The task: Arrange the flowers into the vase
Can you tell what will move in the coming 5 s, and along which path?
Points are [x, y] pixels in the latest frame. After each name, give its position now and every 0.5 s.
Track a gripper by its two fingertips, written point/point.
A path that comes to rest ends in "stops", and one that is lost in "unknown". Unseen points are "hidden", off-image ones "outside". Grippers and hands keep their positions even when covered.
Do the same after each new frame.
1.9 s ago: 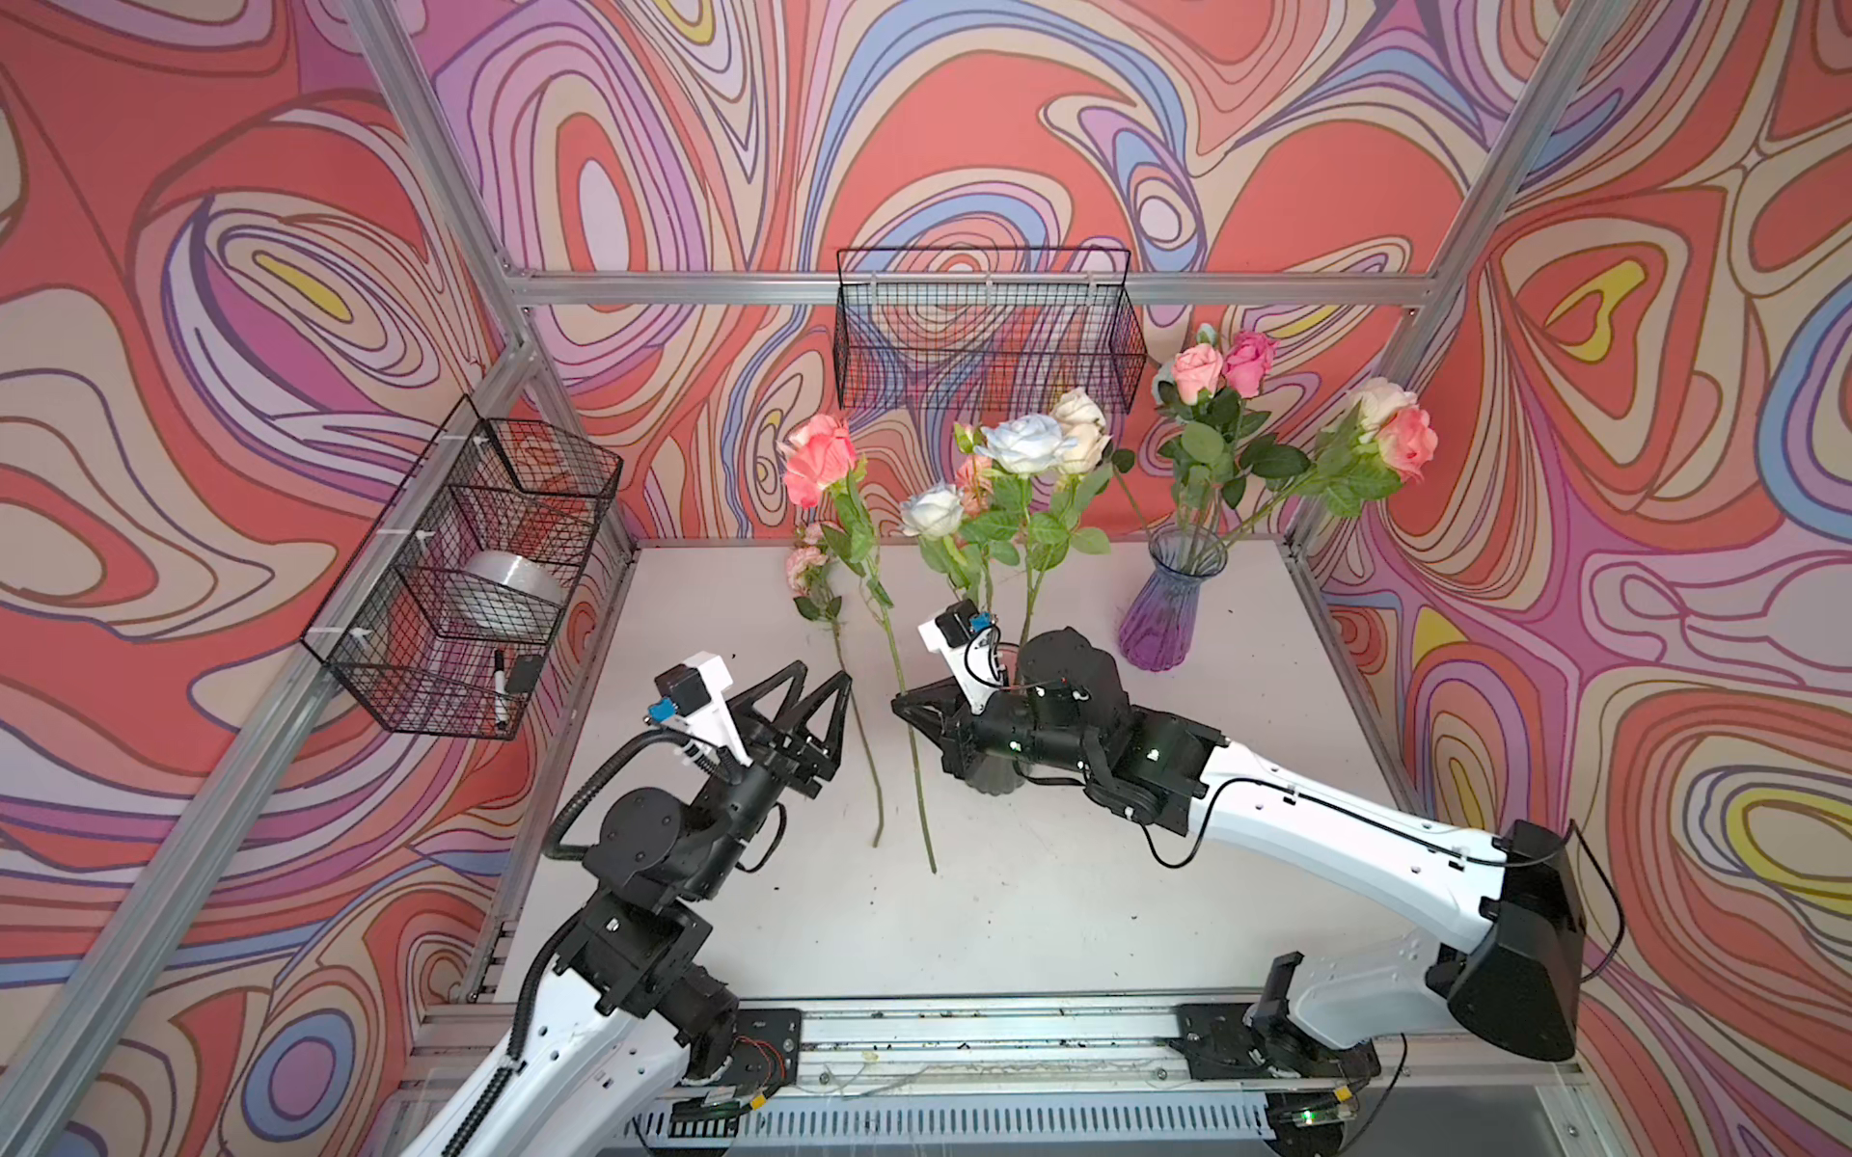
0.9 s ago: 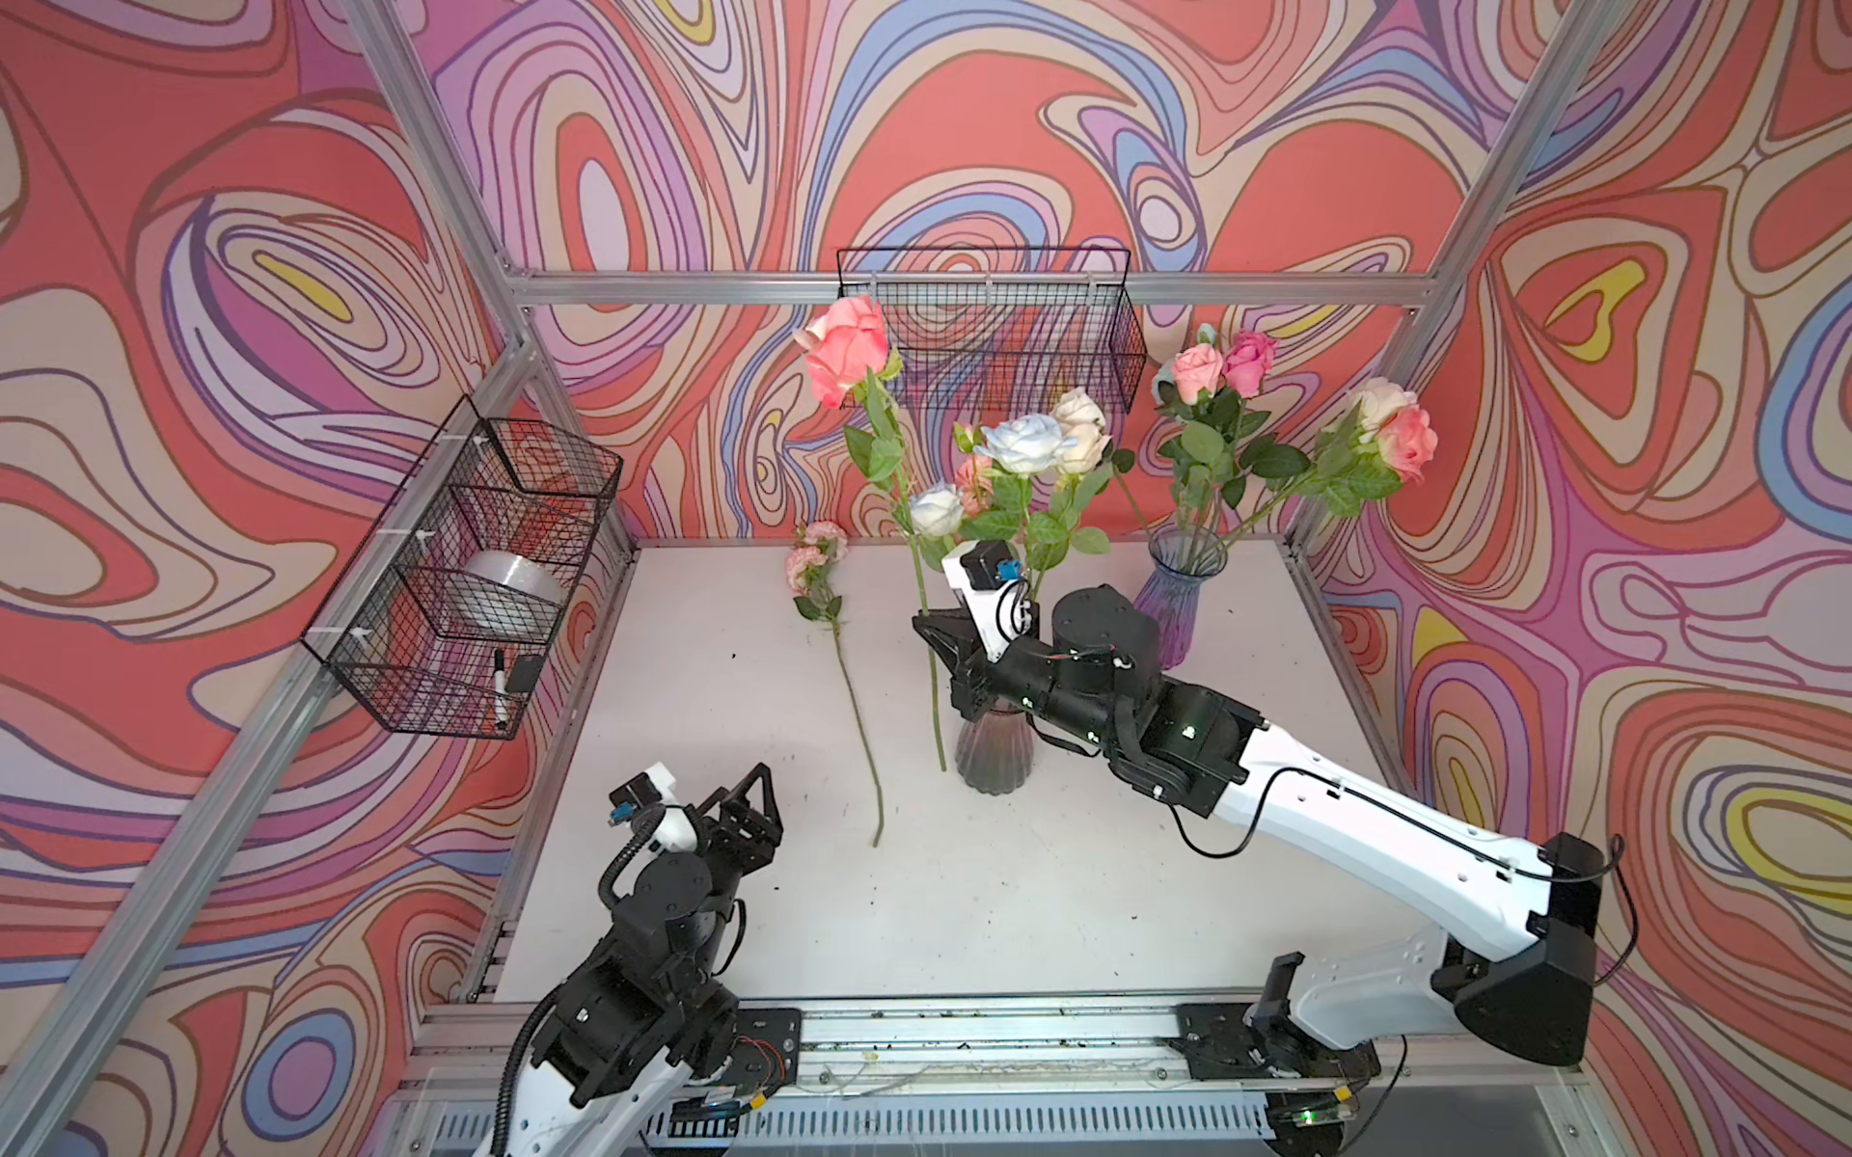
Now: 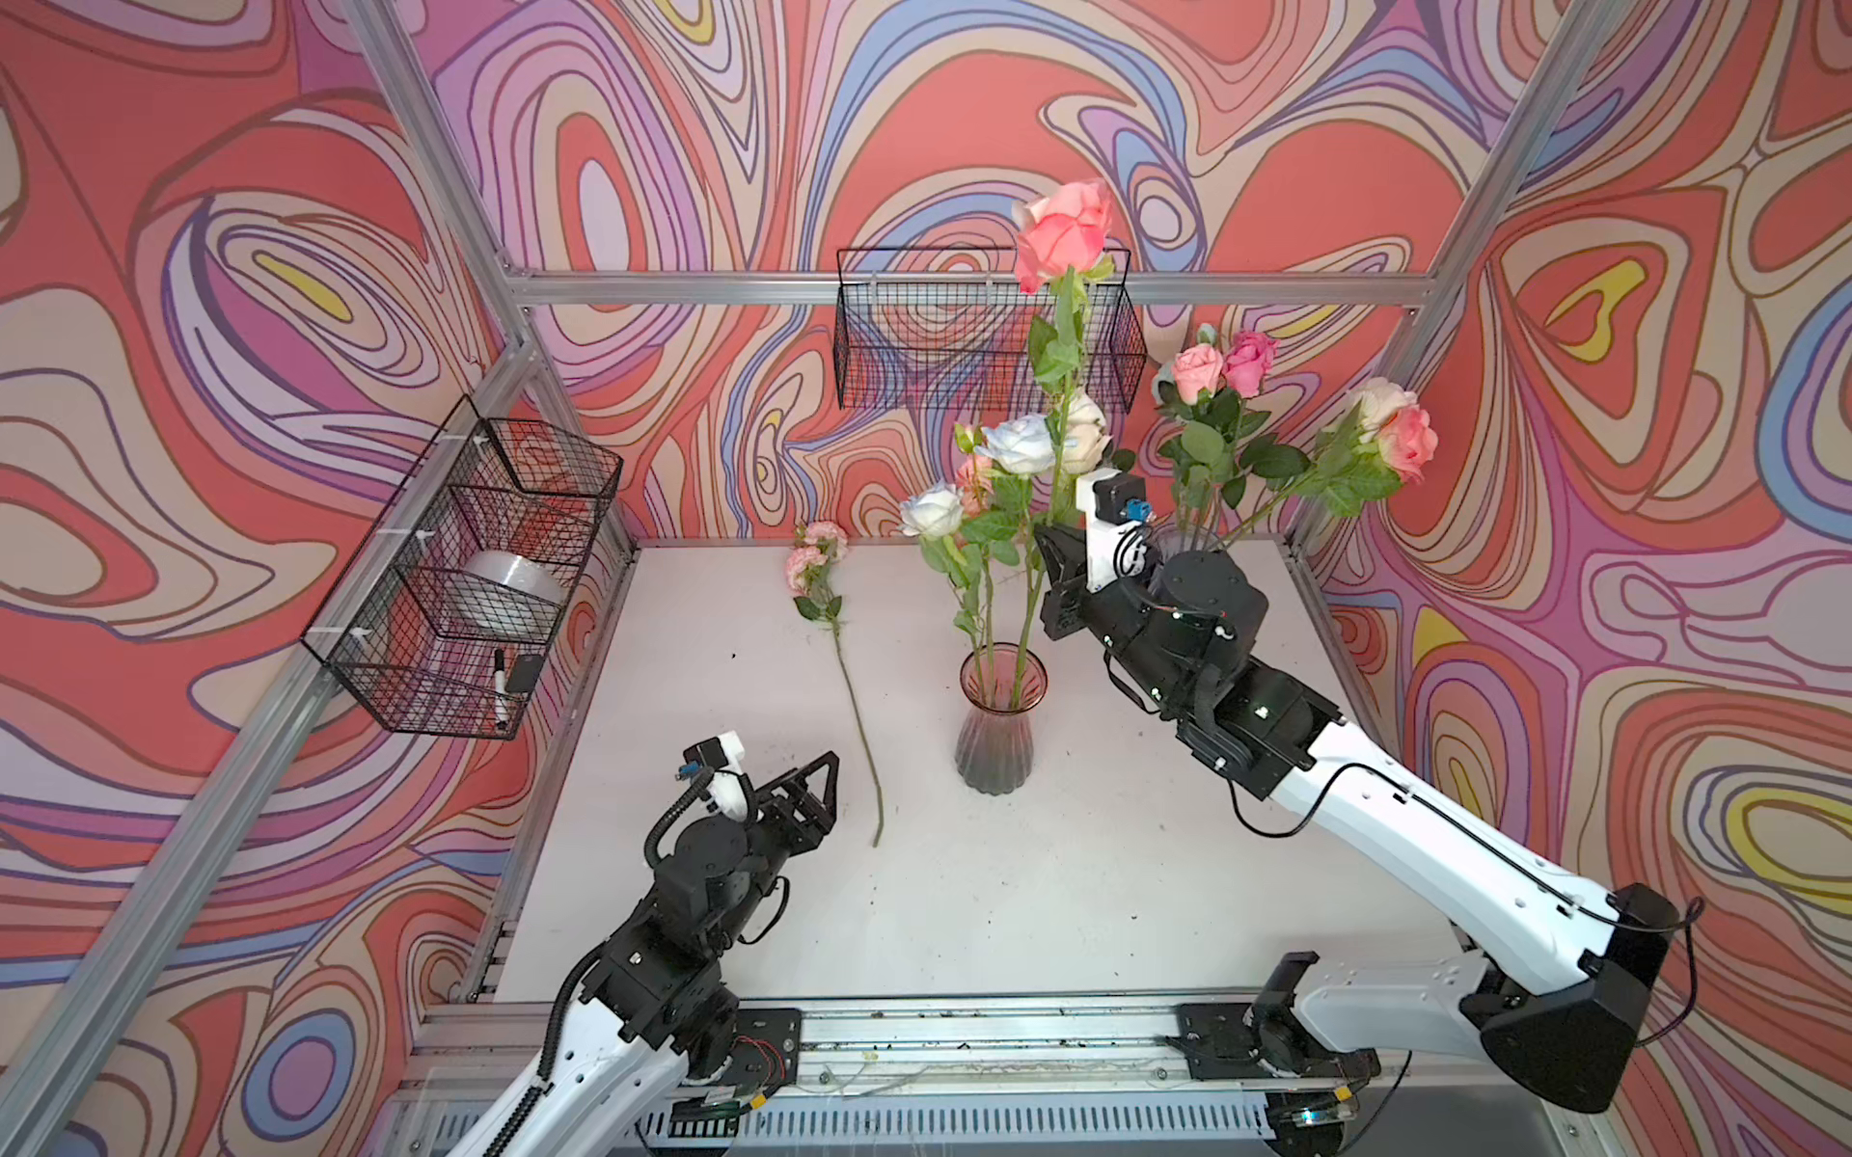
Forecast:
coral pink rose: [1059, 396] [1027, 466] [1024, 518] [1017, 550] [1007, 550] stops
pale pink multi-bloom flower stem: [836, 639] [836, 639] [836, 639] [836, 639] [836, 639] [836, 639] [836, 639] [836, 639] [834, 642] [819, 661] [786, 633]
robot's left gripper: [801, 771]/[833, 758] [802, 777]/[836, 762] [805, 777]/[839, 761] [807, 776]/[841, 760] [808, 777]/[843, 762] [800, 779]/[839, 762] [797, 727]/[842, 705] [826, 680]/[859, 667] [834, 673]/[853, 667] [832, 685]/[834, 684] [809, 696]/[812, 694]
robot's right gripper: [1039, 527]/[1039, 527] [1017, 583]/[1018, 583] [1010, 616]/[1011, 615] [1002, 627]/[1013, 623] [1014, 625]/[1026, 621] [1061, 646]/[1074, 642] [1113, 686]/[1133, 686] [1110, 701]/[1132, 701] [1109, 701]/[1131, 702] [1110, 699]/[1131, 700] [1094, 676]/[1117, 675]

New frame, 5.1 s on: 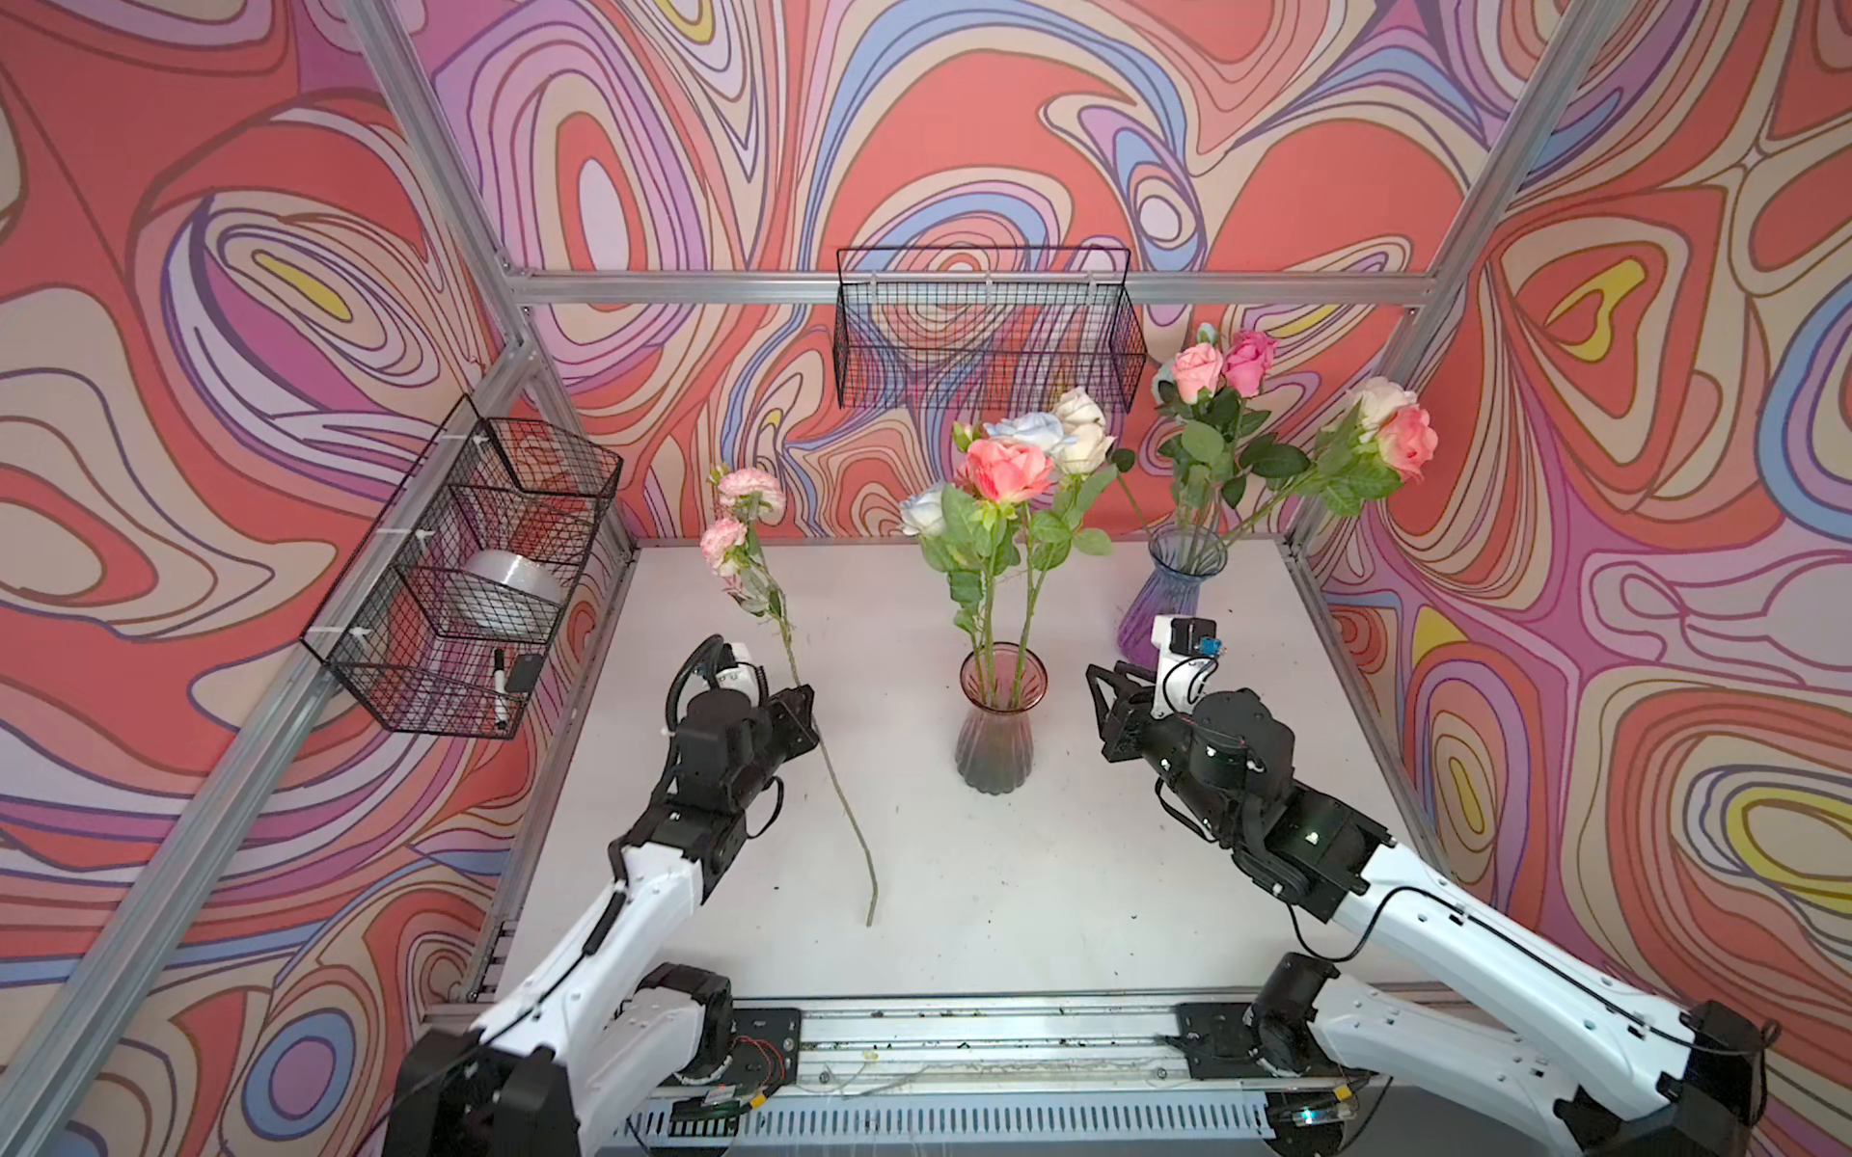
coral pink rose: [998, 550] [998, 550] [998, 550] [998, 550] [998, 550] [998, 550] [998, 550] [995, 550] [991, 550] [978, 555] [958, 563]
pale pink multi-bloom flower stem: [778, 625] [765, 535] [803, 479] [808, 489] [798, 506] [825, 459] [862, 395] [1004, 313] [1064, 301] [1049, 347] [1052, 396]
robot's left gripper: [806, 693]/[808, 692] [819, 676]/[821, 676] [857, 637]/[859, 638] [859, 643]/[861, 644] [856, 656]/[858, 657] [773, 664]/[819, 686] [674, 759]/[722, 739] [680, 767]/[729, 742] stops
robot's right gripper: [1090, 669]/[1113, 667] [1026, 652]/[1047, 643] [907, 664]/[927, 644] [856, 715]/[869, 697] [844, 701]/[844, 701] [855, 692]/[855, 692] [882, 641]/[883, 640] [963, 544]/[963, 544] [1023, 525]/[1023, 525] [1008, 572]/[1009, 572] [1007, 596]/[1008, 595]

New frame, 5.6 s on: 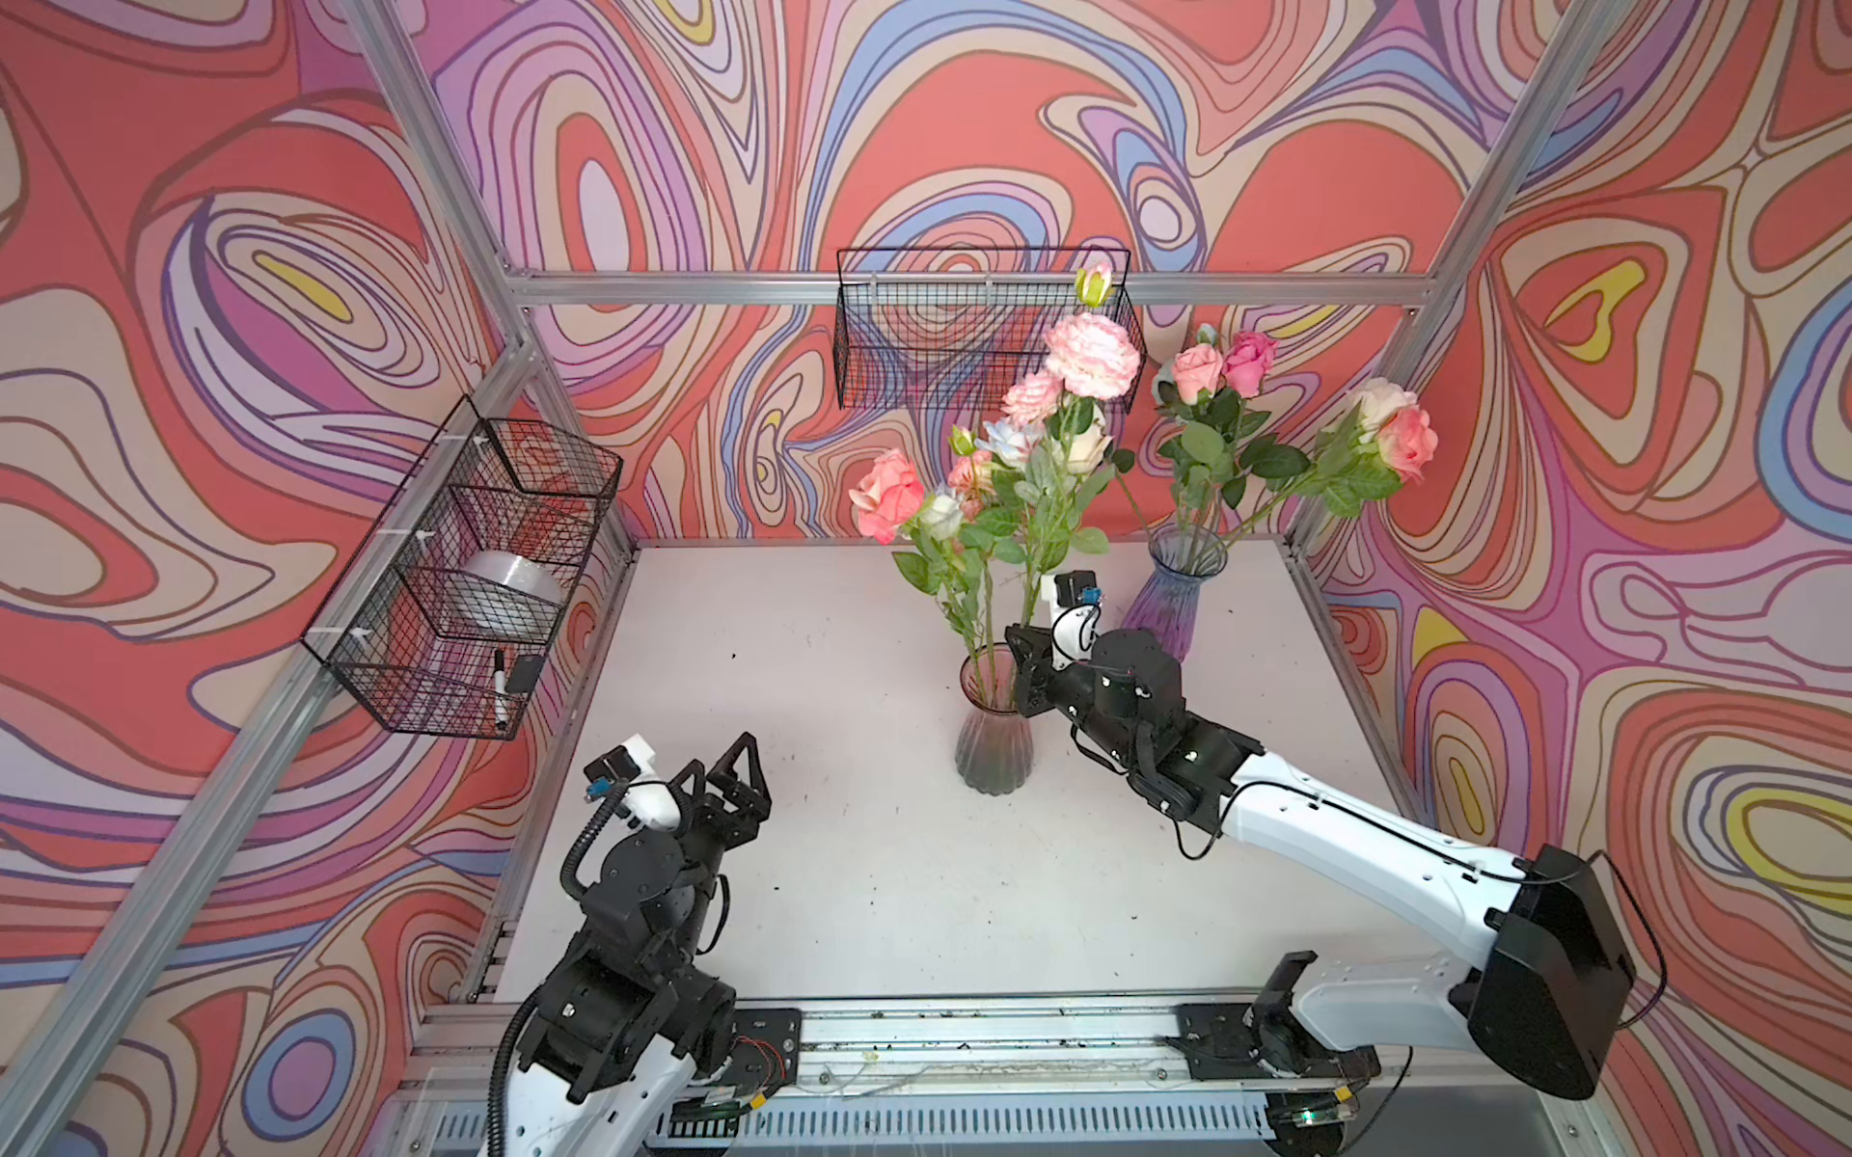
pale pink multi-bloom flower stem: [1056, 454] [1076, 464] [1094, 472] [1107, 474] stops
robot's left gripper: [701, 761]/[750, 737] [705, 760]/[753, 737] [714, 759]/[762, 735] [718, 755]/[765, 732] [726, 753]/[772, 731] [727, 754]/[771, 732] [728, 754]/[772, 733] [754, 740]/[801, 724] [743, 694]/[816, 671] [727, 731]/[804, 730] [694, 699]/[769, 693]
robot's right gripper: [1007, 631]/[1009, 630] [1002, 646]/[1017, 642] [1026, 639]/[1039, 635] [1025, 642]/[1030, 640] [1063, 604]/[1090, 599] [1055, 595]/[1068, 595] [1052, 600]/[1054, 600] [1078, 608]/[1105, 604] [1142, 657]/[1217, 665] [1151, 676]/[1227, 676] [1163, 687]/[1234, 690]

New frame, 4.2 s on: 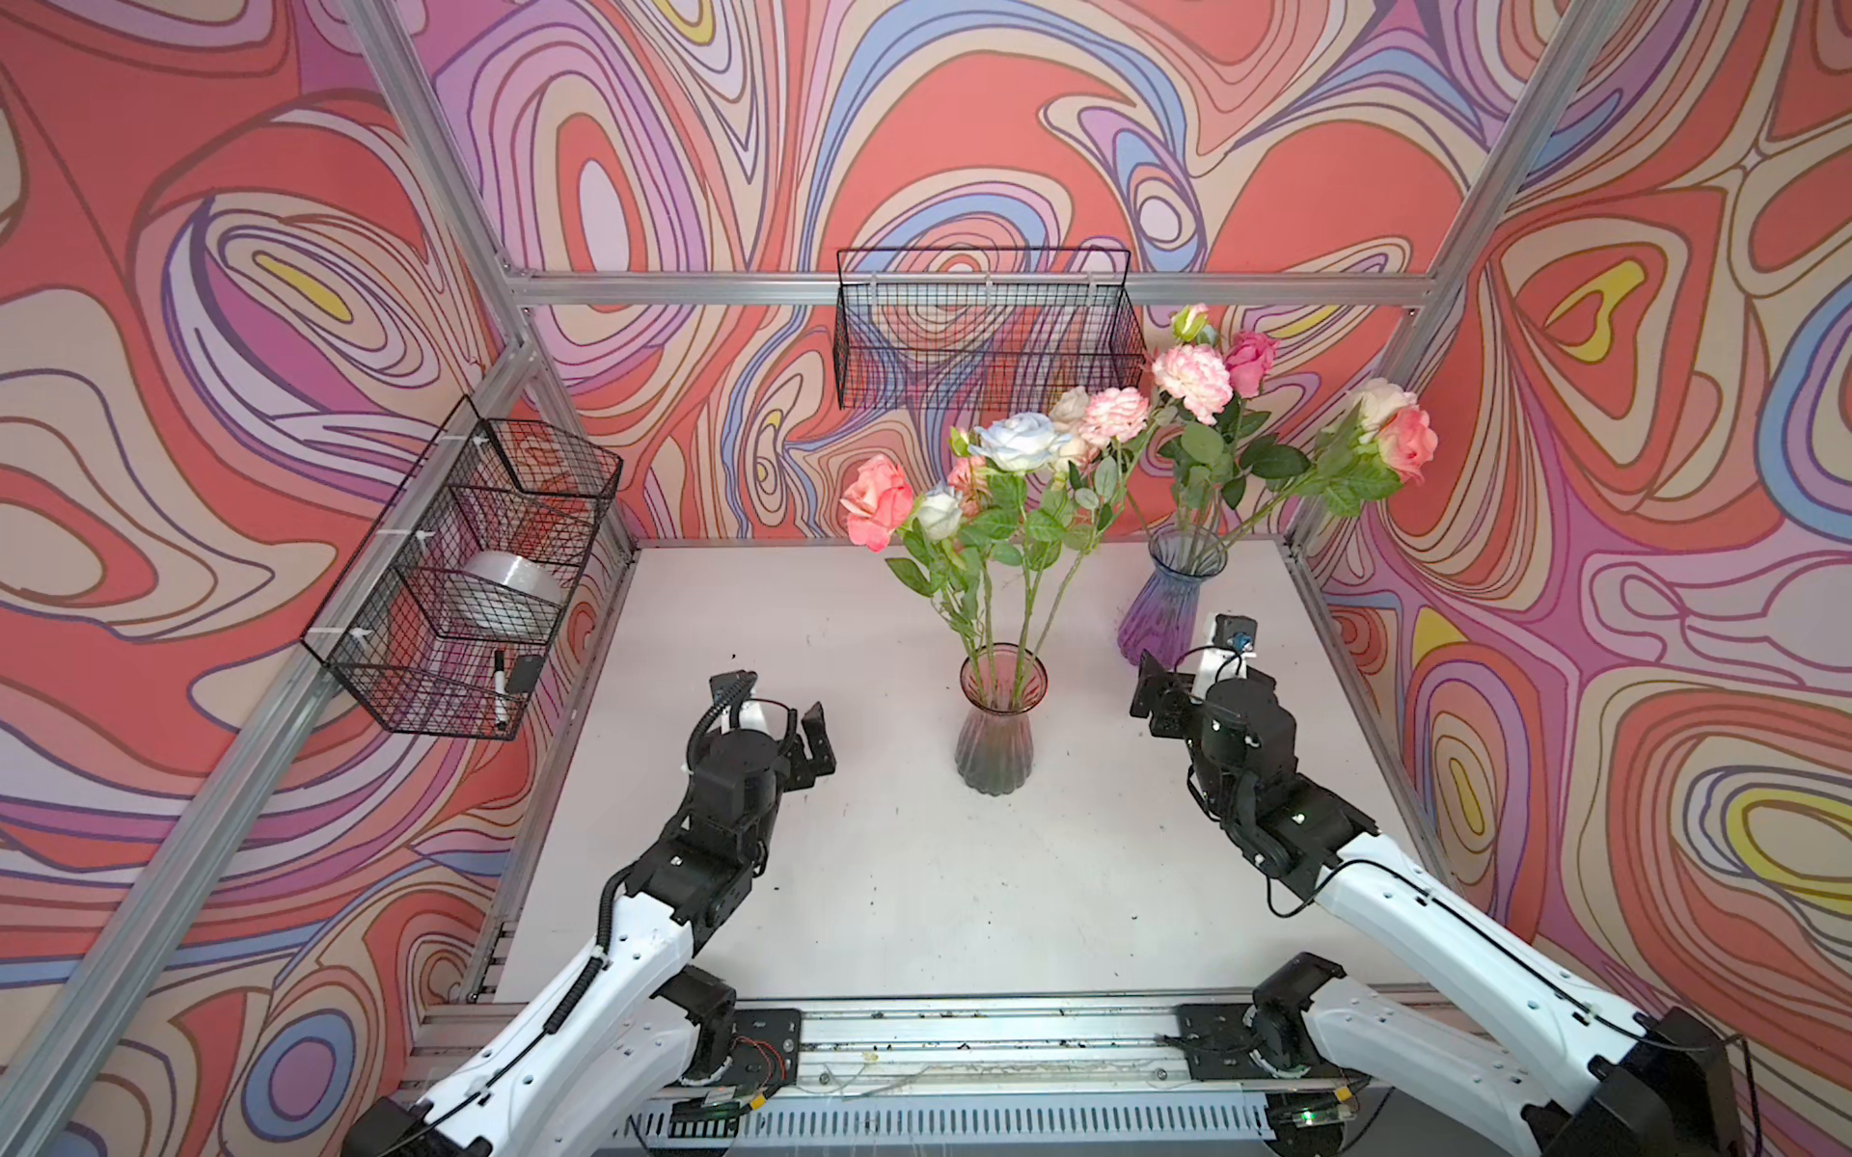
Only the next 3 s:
robot's left gripper: [740, 719]/[817, 706] [713, 726]/[788, 724] [698, 702]/[772, 697] [710, 690]/[781, 687] stops
robot's right gripper: [1144, 654]/[1223, 660] [1161, 689]/[1234, 690] [1169, 680]/[1240, 684] [1171, 660]/[1238, 666] stops

